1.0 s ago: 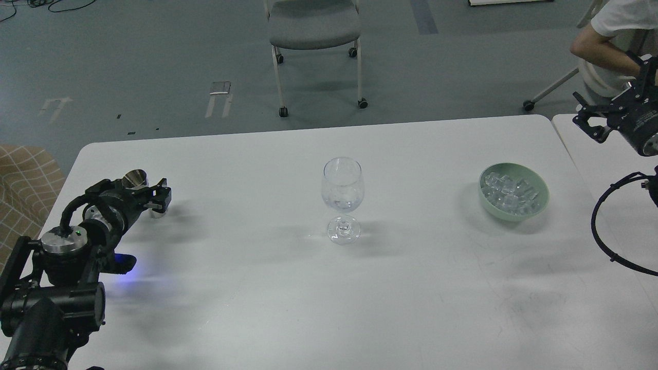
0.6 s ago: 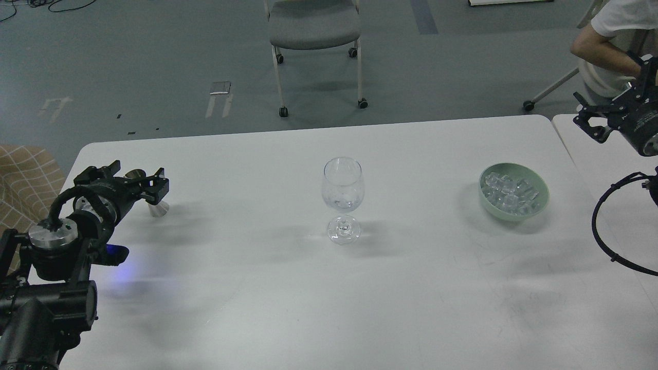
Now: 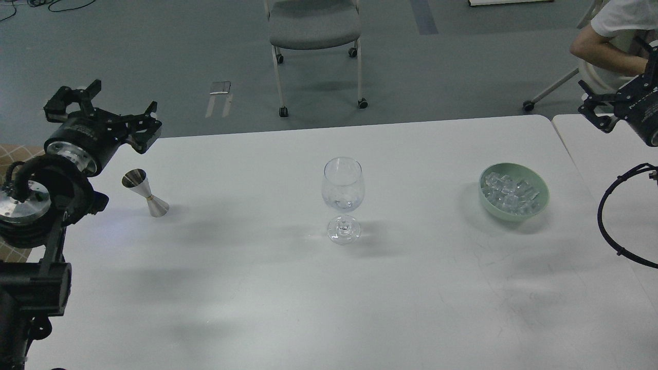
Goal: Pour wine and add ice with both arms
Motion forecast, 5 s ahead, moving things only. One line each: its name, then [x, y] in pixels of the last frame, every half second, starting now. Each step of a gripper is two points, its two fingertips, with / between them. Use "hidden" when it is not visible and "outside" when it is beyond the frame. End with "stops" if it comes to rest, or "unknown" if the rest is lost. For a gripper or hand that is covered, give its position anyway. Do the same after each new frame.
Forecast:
robot's left gripper: [97, 82]/[150, 103] [118, 40]/[167, 78] [128, 25]/[174, 65] [106, 27]/[156, 64] [123, 44]/[168, 80] [120, 48]/[166, 84] [102, 47]/[151, 82] [105, 53]/[153, 88] [102, 52]/[151, 87] [102, 55]/[150, 90] [101, 58]/[149, 92]
robot's right gripper: [638, 40]/[586, 81] outside/[601, 51] outside/[576, 32] [508, 40]/[554, 40] [504, 141]/[543, 133] [507, 181]/[544, 170] [502, 189]/[532, 180] [504, 194]/[529, 187] [504, 193]/[520, 188] [509, 193]/[514, 191] [509, 185]/[514, 183]

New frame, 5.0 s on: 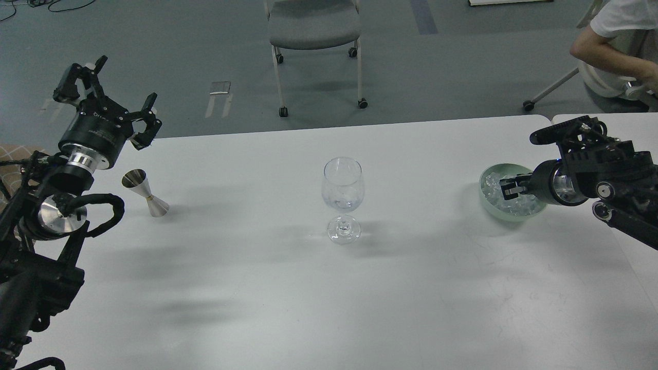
clear ice cube: [505, 185] [467, 150] [411, 115] [363, 101] [339, 136] [342, 152] [343, 193] [343, 201] stops
robot's left gripper: [102, 58]/[149, 92] [97, 56]/[146, 90] [100, 56]/[149, 90] [89, 53]/[138, 88] [86, 54]/[135, 89] [80, 54]/[130, 89] [79, 54]/[130, 89] [79, 54]/[130, 89] [85, 55]/[135, 90] [85, 43]/[136, 79] [80, 33]/[132, 69]
robot's right gripper: [508, 185]/[513, 184] [501, 132]/[506, 131] [413, 97]/[419, 95] [356, 110]/[362, 107] [332, 146]/[338, 143] [334, 157]/[345, 152] [331, 158]/[349, 149] [322, 154]/[361, 135] [338, 19]/[385, 25] outside outside

